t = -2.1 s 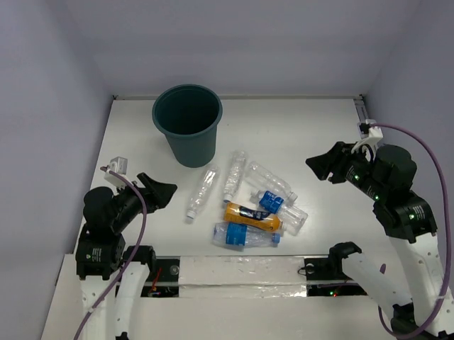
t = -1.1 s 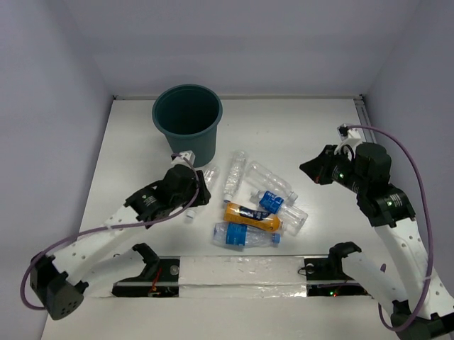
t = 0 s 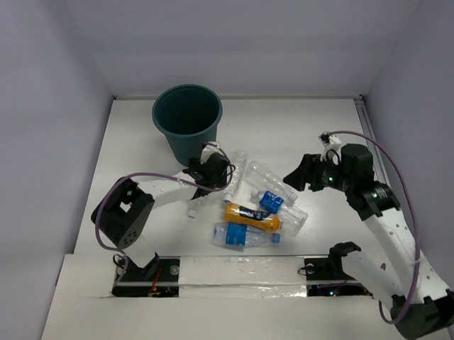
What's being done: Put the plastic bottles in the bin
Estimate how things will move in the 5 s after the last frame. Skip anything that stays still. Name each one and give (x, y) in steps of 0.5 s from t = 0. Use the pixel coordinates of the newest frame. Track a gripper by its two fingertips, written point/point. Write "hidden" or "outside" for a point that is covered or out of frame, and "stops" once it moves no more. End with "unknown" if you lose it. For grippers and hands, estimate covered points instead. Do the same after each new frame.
clear plastic bottle: (203, 191) (203, 192) (207, 169) (180, 98) (181, 86) (184, 115) (184, 126) stops
clear plastic bottle: (235, 176) (235, 176) (235, 176) (235, 176) (235, 176) (235, 176) (235, 176) (235, 176) (235, 176) (239, 162) (228, 121)
clear plastic bottle: (270, 182) (270, 182) (270, 182) (276, 175) (269, 113) (224, 79) (187, 115) (176, 124) stops
left gripper: (211, 187)/(195, 184) (211, 185)/(196, 183) (218, 157)/(201, 156) (190, 84)/(173, 88) (194, 71)/(163, 78) (186, 83)/(161, 96) (216, 154)/(197, 166) (249, 174)/(225, 172) (250, 171)/(228, 168) (251, 154)/(232, 153) (239, 108)/(220, 110)
right gripper: (283, 180)/(292, 177) (270, 167)/(290, 166) (254, 177)/(274, 170) (261, 165)/(279, 160) (259, 98)/(276, 97) (221, 60)/(236, 69) (191, 74)/(212, 86) (265, 128)/(280, 142) (277, 186)/(298, 192) (274, 204)/(291, 202) (270, 196)/(286, 190)

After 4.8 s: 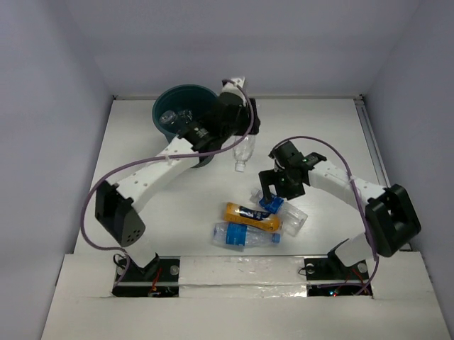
clear plastic bottle: (186, 124) (186, 124) (186, 124) (186, 121) (188, 119) stops
clear plastic bottle: (245, 137) (201, 95) (191, 102) (192, 127) (192, 131) (197, 129) (201, 127) stops
clear plastic bottle: (176, 124) (176, 124) (176, 124) (176, 124) (181, 122) (190, 119) (199, 115) stops
blue-label bottle with white cap: (281, 209) (286, 195) (271, 138) (230, 91) (203, 89) (193, 102) (183, 115) (179, 117) stops
left gripper: (258, 125)/(238, 125) (210, 82)/(192, 87) (197, 77)/(170, 84) (189, 98)/(170, 115) (191, 133)/(178, 152) (208, 175)/(187, 190) (224, 218)/(196, 228) (231, 233)/(207, 247) (236, 234)/(217, 253) (236, 226)/(223, 250) (233, 221)/(223, 244)
right gripper: (268, 203)/(284, 196) (273, 186)/(290, 182) (261, 126)/(279, 131) (224, 75)/(241, 86) (200, 72)/(217, 84) (191, 86)/(210, 97) (182, 99)/(202, 110) (245, 160)/(260, 167) (254, 199)/(271, 195) (245, 208)/(262, 200) (240, 207)/(256, 198)

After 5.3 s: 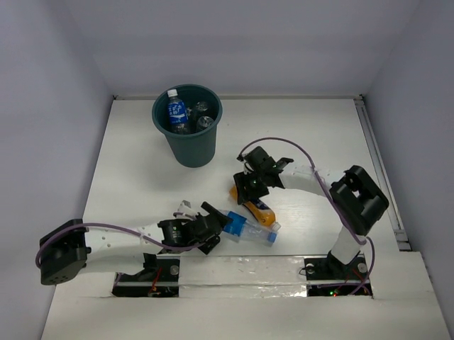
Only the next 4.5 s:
orange bottle: (254, 206) (261, 208) (265, 199) (275, 184) (279, 165) (255, 128) (219, 85) (197, 85) (188, 103) (188, 103)
blue-label bottle with blue cap: (243, 227) (247, 224) (247, 219) (224, 172) (184, 101) (171, 113) (171, 119) stops
left gripper: (231, 220)/(219, 241) (228, 201)/(219, 223) (234, 199)/(223, 218) (208, 153)/(199, 172) (171, 84)/(164, 102) (177, 93)/(153, 108) (177, 93)/(141, 114) (172, 103)/(141, 124) (168, 112)/(146, 135) (162, 121)/(151, 150)
right gripper: (240, 203)/(256, 196) (247, 204)/(264, 199) (252, 193)/(269, 190) (261, 176)/(279, 177) (264, 156)/(281, 158) (242, 117)/(261, 122) (209, 70)/(226, 80) (190, 71)/(207, 83) (192, 84)/(208, 96) (273, 111)/(285, 135)

